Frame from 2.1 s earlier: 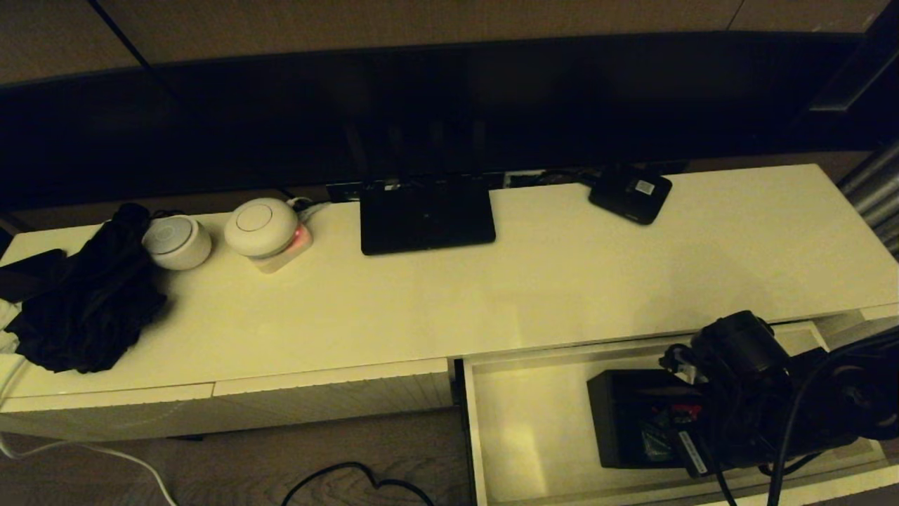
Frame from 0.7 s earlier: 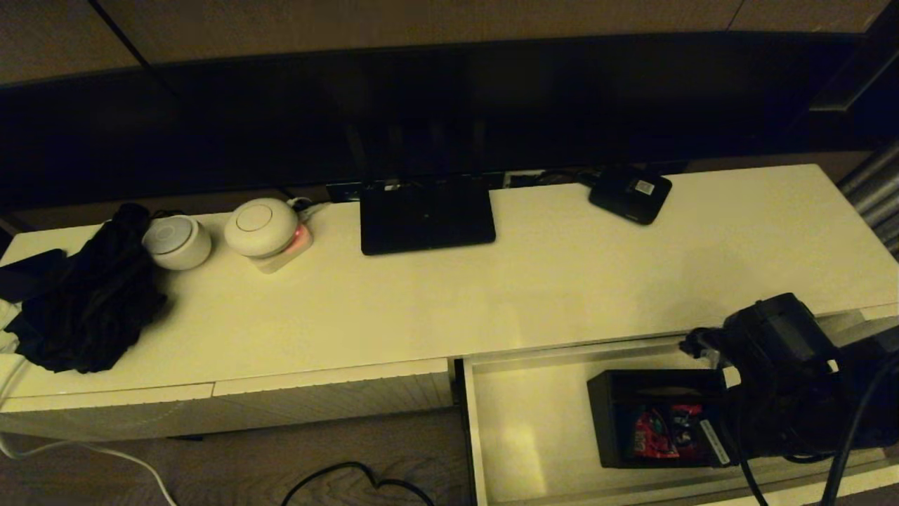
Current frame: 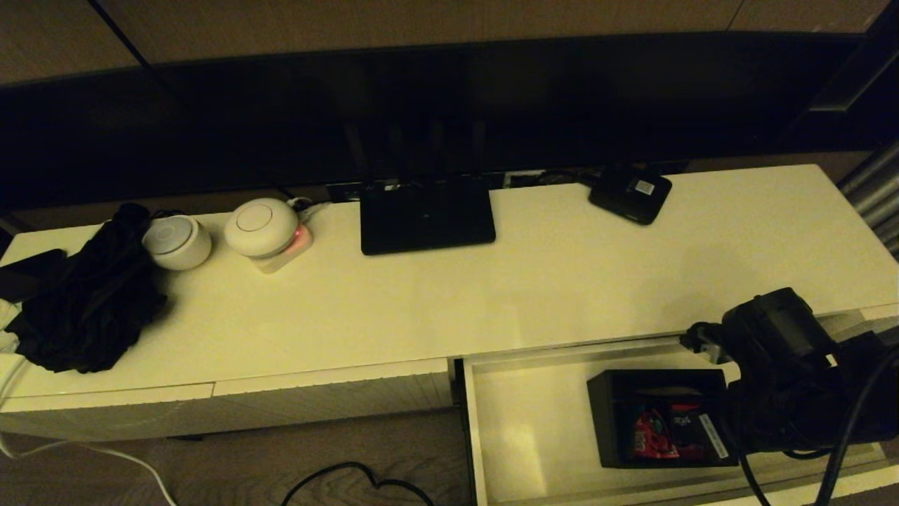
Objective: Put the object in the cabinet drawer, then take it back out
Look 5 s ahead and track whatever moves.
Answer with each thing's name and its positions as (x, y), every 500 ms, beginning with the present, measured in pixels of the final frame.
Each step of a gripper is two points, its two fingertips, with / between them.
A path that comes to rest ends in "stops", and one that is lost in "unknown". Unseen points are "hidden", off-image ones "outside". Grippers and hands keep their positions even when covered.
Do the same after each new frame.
black organizer box with packets: (662, 419) (662, 419) (662, 419) (662, 419) (662, 419) (662, 419) (662, 419) (662, 419) (664, 415) (673, 412) (693, 420)
robot's right gripper: (677, 435)/(709, 426) (653, 432)/(710, 425) (639, 424)/(704, 423) (635, 428)/(703, 428) (631, 432)/(700, 431) (630, 437)/(699, 436) (640, 436)/(684, 435) (661, 434)/(663, 434) (662, 431)/(664, 431) (670, 427)/(672, 427) (688, 431)/(691, 430)

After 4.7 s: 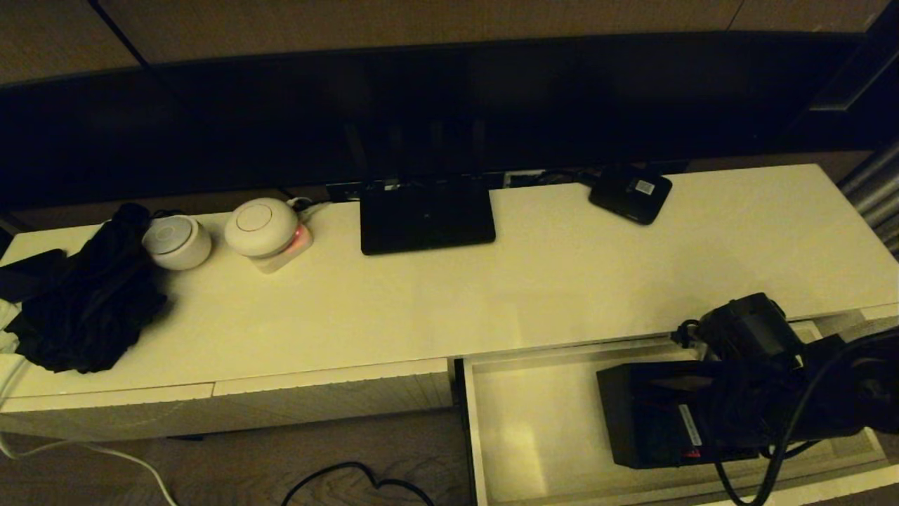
black organizer box with packets: (678, 413) (705, 426) (728, 433) (752, 427) (759, 384) (742, 331) (710, 285) (685, 258) (678, 253) stops
robot's right gripper: (676, 428)/(678, 428) (704, 438)/(707, 438) (725, 444)/(728, 444) (755, 439)/(758, 438) (766, 403)/(770, 402) (747, 348)/(750, 347) (706, 302)/(709, 302) (685, 272)/(688, 272) (671, 269)/(683, 268) (659, 267)/(711, 263) (692, 299)/(765, 282)

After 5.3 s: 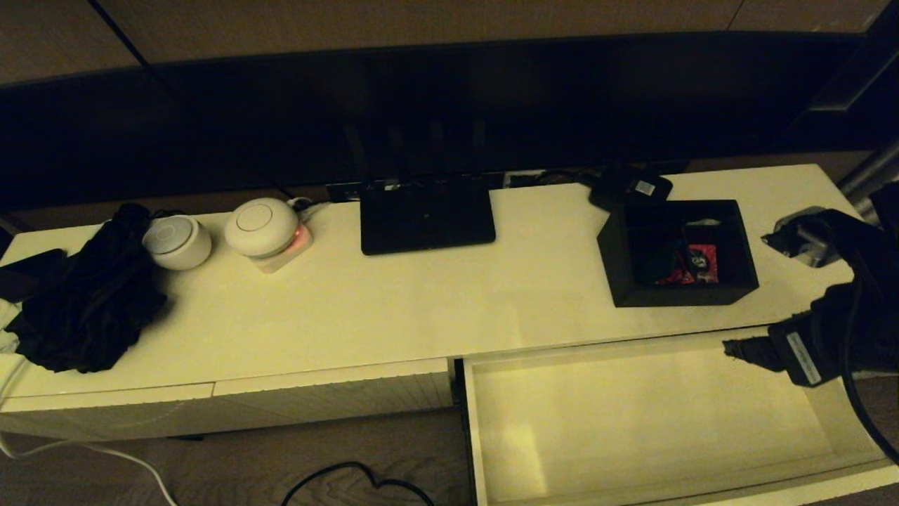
white cabinet drawer: (666, 422) (666, 422) (666, 422) (666, 422) (666, 422) (666, 420) (664, 414) (661, 402) (655, 381) (648, 360) (642, 341)
robot's right gripper: (724, 345)/(793, 318) (770, 455)/(771, 451) outside outside outside outside outside (645, 497)/(645, 496) (633, 463)/(633, 461) (631, 428)/(632, 426) (626, 403)/(627, 401)

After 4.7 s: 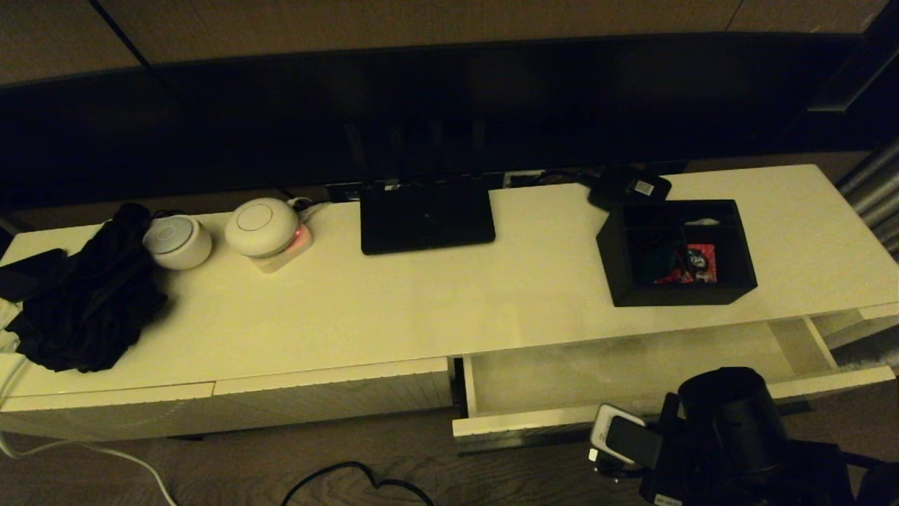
white cabinet drawer: (646, 353) (640, 335) (635, 321) (632, 313) stops
robot's right gripper: (631, 420)/(632, 419) (621, 396)/(622, 394) (605, 379)/(606, 378) (600, 374)/(601, 373) (585, 375)/(586, 374) (583, 376)/(583, 375) (582, 363)/(582, 362) (613, 402)/(614, 401) (654, 352)/(655, 351) (762, 306)/(764, 305) outside

